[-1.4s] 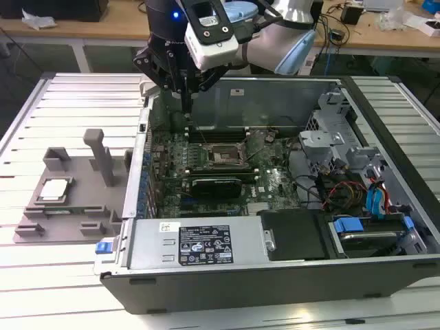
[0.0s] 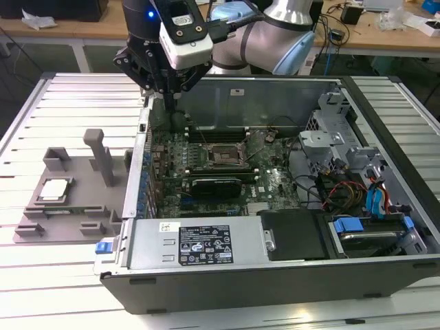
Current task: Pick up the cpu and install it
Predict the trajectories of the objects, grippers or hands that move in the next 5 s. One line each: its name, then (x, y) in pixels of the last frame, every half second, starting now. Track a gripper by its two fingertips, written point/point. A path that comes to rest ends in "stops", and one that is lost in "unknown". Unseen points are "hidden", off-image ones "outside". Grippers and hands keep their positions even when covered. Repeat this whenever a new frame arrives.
gripper: (175, 112)/(174, 112) (164, 112)/(164, 112) (155, 112)/(154, 112) (146, 112)/(145, 112) (138, 112)/(138, 112) (131, 112)/(130, 112) (123, 113)/(123, 112) (116, 113)/(115, 113) (107, 113)/(107, 113) (101, 113)/(100, 113) (94, 113)/(94, 113)

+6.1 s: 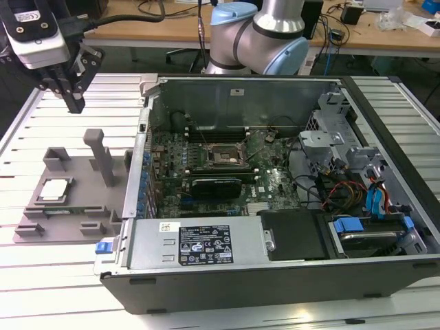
gripper: (83, 113)/(83, 113) (81, 113)/(80, 113) (78, 113)/(78, 113) (74, 113)/(74, 113) (71, 113)/(70, 113) (67, 113)/(67, 113) (62, 113)/(62, 113) (56, 113)/(56, 113) (50, 113)/(49, 113) (44, 114)/(43, 114) (36, 114)/(36, 114)

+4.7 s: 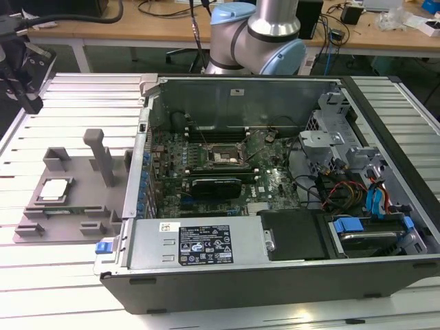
gripper: (41, 114)/(41, 114) (32, 114)/(31, 114) (24, 114)/(23, 114) (23, 114)/(23, 114) (23, 114)/(23, 114) (23, 114)/(22, 114) (37, 114)/(7, 113) (37, 118)/(1, 119) (37, 118)/(1, 119) (38, 120)/(2, 120) (39, 123)/(4, 124)

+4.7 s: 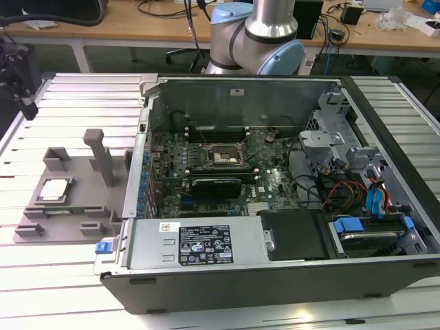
gripper: (38, 120)/(3, 121) (41, 125)/(6, 126) (42, 127)/(7, 128) (42, 128)/(8, 129) (43, 130)/(9, 130) (44, 131)/(10, 132) (45, 132)/(11, 133) (46, 134)/(12, 135) (46, 135)/(13, 136) stops

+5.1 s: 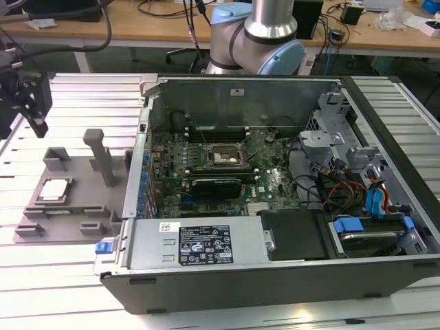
gripper: (47, 137)/(14, 138) (48, 138)/(15, 139) (49, 139)/(16, 140) (49, 140)/(16, 141) (49, 141)/(17, 142) (50, 141)/(17, 142) (50, 142)/(18, 143) (51, 143)/(18, 144) (52, 145)/(20, 146) (54, 149)/(22, 150) (55, 152)/(23, 153)

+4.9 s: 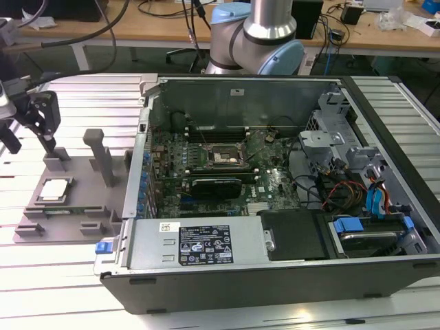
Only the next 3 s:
gripper: (55, 151)/(24, 152) (53, 153)/(22, 154) (54, 154)/(23, 155) (55, 156)/(24, 157) (56, 158)/(25, 159) (58, 161)/(28, 163) (60, 165)/(30, 166)

